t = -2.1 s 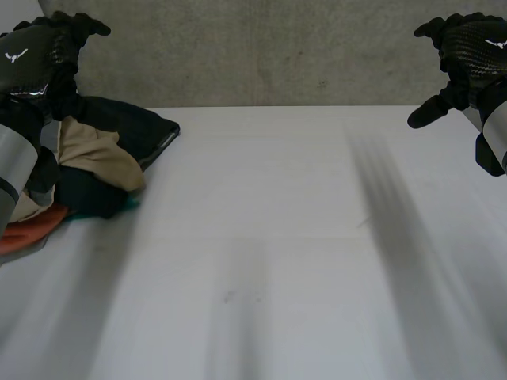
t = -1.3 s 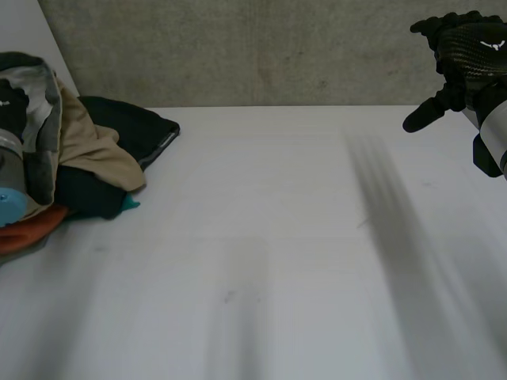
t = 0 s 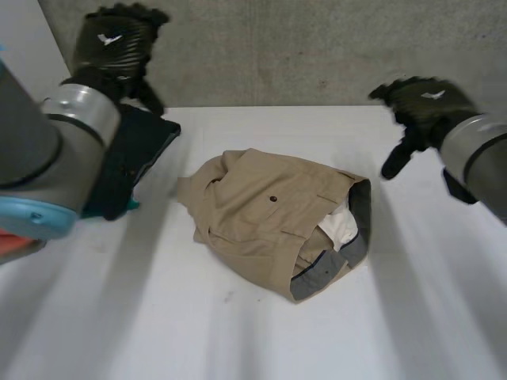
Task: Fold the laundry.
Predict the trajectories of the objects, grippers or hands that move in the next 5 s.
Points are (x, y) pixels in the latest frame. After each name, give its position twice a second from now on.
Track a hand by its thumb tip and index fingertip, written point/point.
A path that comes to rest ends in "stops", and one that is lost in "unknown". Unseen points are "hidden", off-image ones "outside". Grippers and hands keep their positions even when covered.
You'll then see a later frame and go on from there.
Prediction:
tan shorts: (277, 219) (277, 219) (265, 174) (234, 99) (253, 167) (265, 207) (266, 207) (268, 205) (269, 107) (289, 79) (270, 96)
left robot hand: (160, 112)/(167, 18) (173, 208)/(197, 163) (187, 111)/(197, 89) outside outside (176, 163)/(196, 102) (168, 248)/(189, 206) (164, 240)/(174, 219) (98, 24)/(106, 9) outside (153, 84)/(163, 68)
right robot hand: (387, 174)/(372, 96) (273, 276)/(254, 210) (296, 123)/(281, 93) outside outside (354, 190)/(328, 114) (350, 264)/(324, 215) (344, 245)/(329, 222) (436, 63)/(420, 40) outside (403, 105)/(390, 81)

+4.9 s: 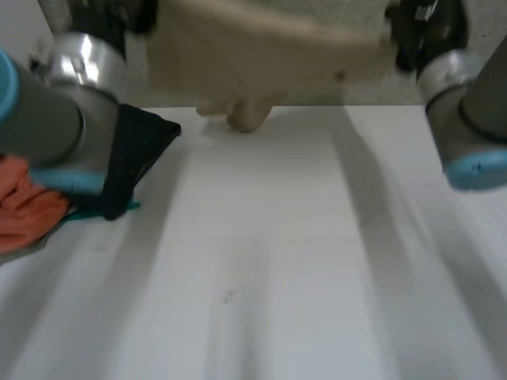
tan shorts: (265, 59) (289, 241) (301, 222) (316, 220) (325, 222) (324, 226) (305, 231) (305, 234) (302, 236) (310, 227) (351, 202)
left robot hand: (147, 25)/(154, 9) (179, 320)/(195, 301) (218, 161)/(233, 139) (254, 150)/(284, 89) (245, 172)/(277, 98) (230, 168)/(255, 90) (237, 179)/(255, 103) (291, 235)/(307, 171) (282, 179)/(316, 100) (298, 175)/(353, 85) (327, 199)/(399, 101)
right robot hand: (402, 63)/(391, 38) (404, 271)/(384, 253) (406, 202)/(390, 179) (417, 186)/(398, 124) (437, 252)/(420, 203) (381, 232)/(366, 204) (283, 238)/(266, 200) (362, 228)/(349, 166) (370, 247)/(360, 180) (371, 234)/(363, 184) (368, 208)/(363, 180)

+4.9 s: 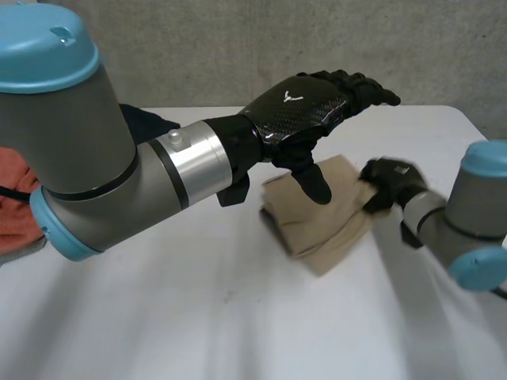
tan shorts: (321, 214) (471, 157) (471, 164) stops
dark navy shorts: (105, 153) (105, 153) (105, 153) (118, 121) (131, 89) (167, 99) (238, 172) (283, 215) (278, 196) (286, 173) (286, 165)
left robot hand: (325, 199)/(397, 101) (338, 200)/(410, 97) (318, 187)/(367, 92) (240, 124)/(273, 59) (162, 61)/(179, 26) (128, 55)/(138, 29) (161, 132)/(175, 84) (203, 188)/(222, 142) (227, 167)/(242, 148) (213, 128)/(224, 110) (221, 129)/(247, 88)
right robot hand: (368, 208)/(363, 180) outside outside outside outside (395, 229)/(363, 158) (357, 280)/(335, 200) (320, 301)/(305, 236) (321, 237)/(308, 203) (396, 136)/(384, 112) (388, 159)/(376, 106)

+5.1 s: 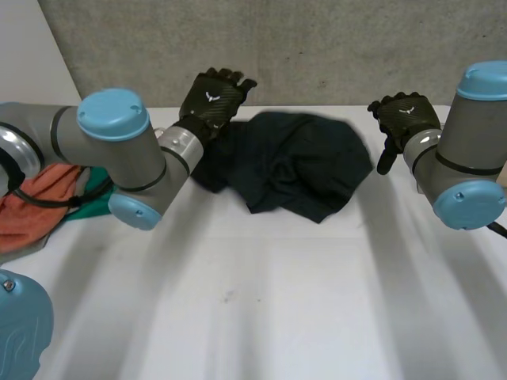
dark navy shorts: (285, 164) (282, 163) (278, 163) (276, 159) (270, 144) (273, 164) (270, 159) (276, 211) (281, 257) (281, 264) (276, 257)
left robot hand: (224, 131)/(253, 84) (229, 151)/(250, 116) (235, 171)/(247, 147) (225, 167)/(235, 148) (169, 88)/(182, 70) (200, 108)/(210, 91) (218, 167)/(231, 147) (198, 266)/(213, 246) (196, 240)/(224, 199) (211, 220)/(233, 193) (193, 216)/(208, 197)
right robot hand: (383, 169)/(370, 108) (362, 154)/(349, 108) (341, 140)/(328, 107) (343, 126)/(329, 102) (380, 100)/(365, 79) (359, 120)/(347, 101) (351, 158)/(338, 136) (371, 244)/(355, 223) (383, 280)/(369, 259) (380, 278)/(363, 257) (380, 273)/(363, 251)

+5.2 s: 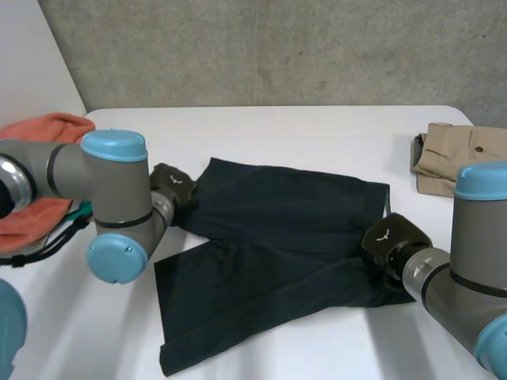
dark navy shorts: (273, 253) (272, 253) (273, 253) (284, 254) (301, 255) (299, 259) (298, 237) (302, 222) (310, 224) (318, 225) (304, 230)
left robot hand: (182, 215)/(196, 198) (168, 249)/(184, 210) (172, 321)/(194, 280) (192, 295)/(212, 266) (215, 190)/(230, 169) (213, 264)/(235, 227) (216, 221)/(233, 192) (218, 166)/(232, 132) (221, 174)/(236, 120) (223, 183)/(240, 108) (238, 177)/(257, 97)
right robot hand: (380, 271)/(364, 249) (379, 259)/(361, 234) (382, 250)/(363, 223) (388, 235)/(372, 210) (398, 210)/(385, 190) (397, 219)/(383, 198) (395, 192)/(380, 170) (385, 173)/(369, 150) (371, 173)/(355, 148) (358, 174)/(340, 145) (343, 173)/(328, 117)

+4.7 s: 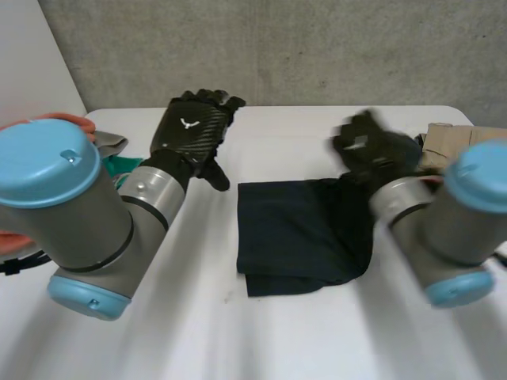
dark navy shorts: (321, 226) (293, 232) (289, 235) (288, 235) (320, 189) (360, 132) (438, 130) (480, 148) stops
orange towel: (33, 178) (33, 178) (33, 178) (33, 178) (33, 178) (33, 178) (33, 178) (33, 178) (33, 178) (35, 173) (192, 199)
left robot hand: (224, 186)/(242, 103) (248, 172)/(267, 92) (241, 227)/(253, 184) (274, 179)/(314, 102) (297, 156)/(356, 55) (314, 146)/(389, 29) (321, 160)/(395, 46) (324, 170)/(392, 61) (180, 142)/(213, 53) (69, 131)/(75, 90) (179, 174)/(189, 146)
right robot hand: (353, 174)/(334, 144) (337, 172)/(323, 99) (341, 233)/(321, 172) (328, 270)/(294, 204) (355, 211)/(326, 156) (393, 131)/(376, 93) outside outside (372, 153)/(335, 77) (367, 192)/(331, 120) (387, 203)/(356, 132)

